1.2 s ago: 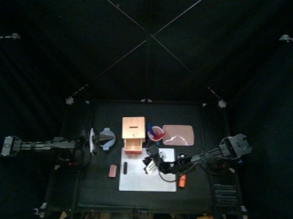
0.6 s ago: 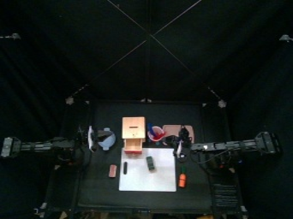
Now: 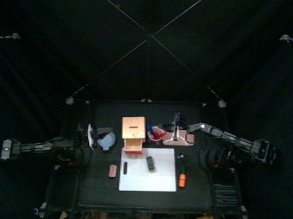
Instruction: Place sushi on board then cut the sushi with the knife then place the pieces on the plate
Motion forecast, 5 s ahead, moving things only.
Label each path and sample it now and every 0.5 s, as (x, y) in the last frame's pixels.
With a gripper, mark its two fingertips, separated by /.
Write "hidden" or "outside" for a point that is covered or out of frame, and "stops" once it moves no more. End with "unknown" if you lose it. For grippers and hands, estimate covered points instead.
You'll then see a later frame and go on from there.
red plastic knife: (160, 136) (160, 136) (160, 136) (160, 136) (160, 136) (160, 136) (160, 136) (160, 136) (159, 135) (161, 136) (167, 136)
robot's left gripper: (109, 130)/(109, 130) (108, 127)/(108, 127) (108, 127)/(108, 127) (108, 127)/(108, 128) (108, 128)/(108, 128) (108, 127)/(108, 127) (107, 126)/(108, 126) (107, 125)/(107, 126) (107, 125)/(107, 125) (107, 124)/(107, 124) (109, 128)/(109, 128)
robot's right gripper: (160, 127)/(160, 126) (162, 130)/(162, 129) (160, 135)/(160, 135) (169, 138)/(169, 138) (172, 144)/(172, 144) (173, 138)/(174, 137) (169, 136)/(170, 125) (168, 137)/(166, 128) (167, 133)/(166, 130) (173, 136)/(173, 133) (178, 137)/(179, 134)

